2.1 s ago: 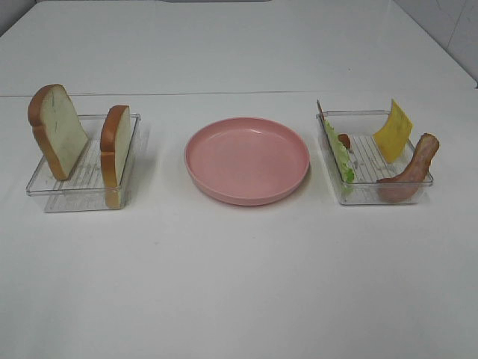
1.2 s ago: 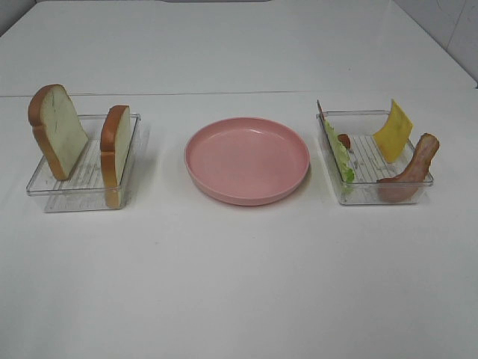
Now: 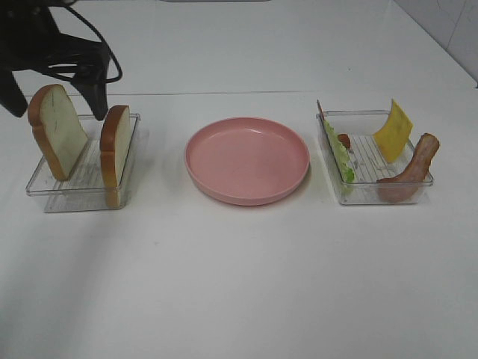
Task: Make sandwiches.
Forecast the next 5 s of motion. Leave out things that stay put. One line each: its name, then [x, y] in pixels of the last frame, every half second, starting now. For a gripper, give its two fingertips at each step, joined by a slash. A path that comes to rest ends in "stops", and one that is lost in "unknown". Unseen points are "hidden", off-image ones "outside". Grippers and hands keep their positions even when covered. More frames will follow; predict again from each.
bread slice: [115, 155] [115, 155] [108, 140] [100, 125] [174, 122] [252, 126] [264, 148] [248, 159] stops
left gripper: [19, 117]/[100, 120] [71, 143]/[141, 147] [75, 126]/[121, 132] [78, 110]/[100, 116] [151, 112]/[168, 114] [226, 122]/[244, 120] [233, 143]/[259, 138] [180, 134]/[240, 125] [118, 94]/[186, 101] outside outside

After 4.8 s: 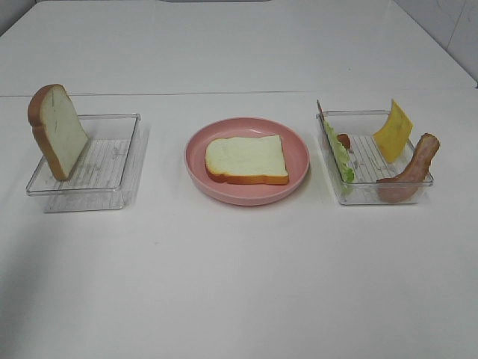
green lettuce leaf: [339, 155] [339, 155] [339, 155] [339, 155] [339, 155] [339, 155] [339, 155] [339, 155] [339, 155] [341, 156] [337, 139]
right gripper: outside outside outside outside outside outside [408, 106]/[477, 105] [336, 127]/[396, 126] [298, 151]/[353, 150] [318, 152]/[344, 146] [325, 132]/[339, 127]

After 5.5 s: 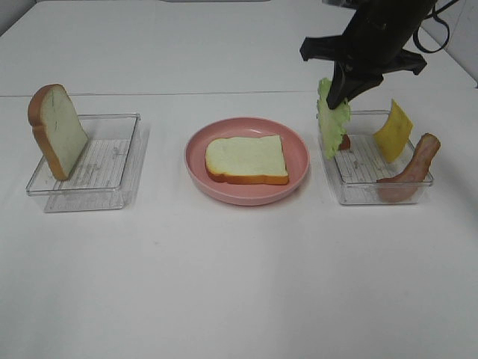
green lettuce leaf: [332, 118] [250, 84] [216, 128] [222, 144] [231, 148] [239, 156] stops
right gripper: [330, 108]/[335, 106] [254, 74]/[259, 73] [214, 118]/[220, 117] [234, 139]/[240, 138] [244, 142]/[250, 140] [238, 137]/[277, 142] [245, 116]/[303, 122] [281, 105]/[341, 102] [293, 105]/[349, 103] [297, 107]/[349, 109] [297, 115]/[345, 118]

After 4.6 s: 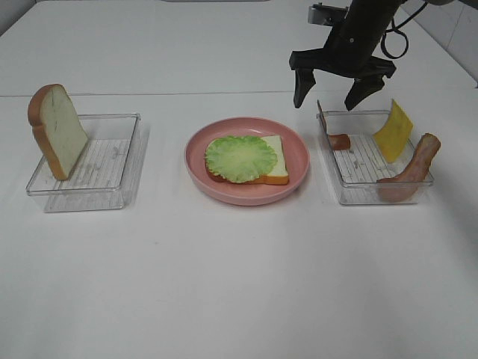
dark brown bacon strip: [331, 130] [331, 130] [331, 130] [331, 130] [331, 130] [332, 129] [319, 97] [275, 89] [194, 114] [212, 145] [236, 141]
right gripper: [297, 108]/[349, 110] [297, 117]/[344, 120] [307, 117]/[335, 118] [306, 115]/[333, 116] [314, 114]/[327, 114] [319, 109]/[324, 109] [315, 73]/[319, 73] [276, 65]/[281, 66] [202, 92]/[207, 94] [214, 126]/[220, 128] [253, 125]/[258, 127]

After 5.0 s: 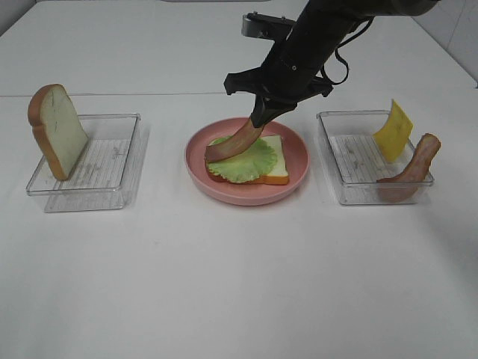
dark brown bacon strip: [236, 141] [243, 151] stops
pinkish brown bacon strip: [411, 171] [411, 171] [411, 171] [411, 171] [411, 171] [411, 171] [411, 171] [411, 171] [411, 171] [414, 162] [406, 115]
right gripper: [253, 125]/[258, 127] [237, 128]/[281, 126] [277, 131]/[333, 131] [332, 134]/[392, 137] [386, 136]/[451, 143] [402, 146]/[450, 152] [408, 158]/[435, 161] [412, 160]/[435, 163] [418, 162]/[430, 164] [422, 152]/[428, 153] [412, 97]/[417, 98]

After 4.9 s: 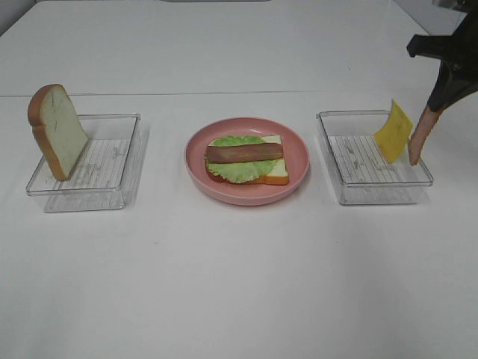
pinkish brown bacon strip: [426, 127] [326, 67] [235, 97] [203, 120] [233, 142] [245, 145] [251, 154] stops
right gripper: [430, 109]/[435, 111] [337, 46]/[341, 49] [238, 79]/[243, 82] [209, 104]/[214, 107] [249, 131]/[253, 133] [258, 130]/[270, 131] [251, 115]/[300, 110] [331, 80]/[390, 80] [368, 101]/[426, 106] [375, 118]/[423, 123] [380, 127]/[414, 129]

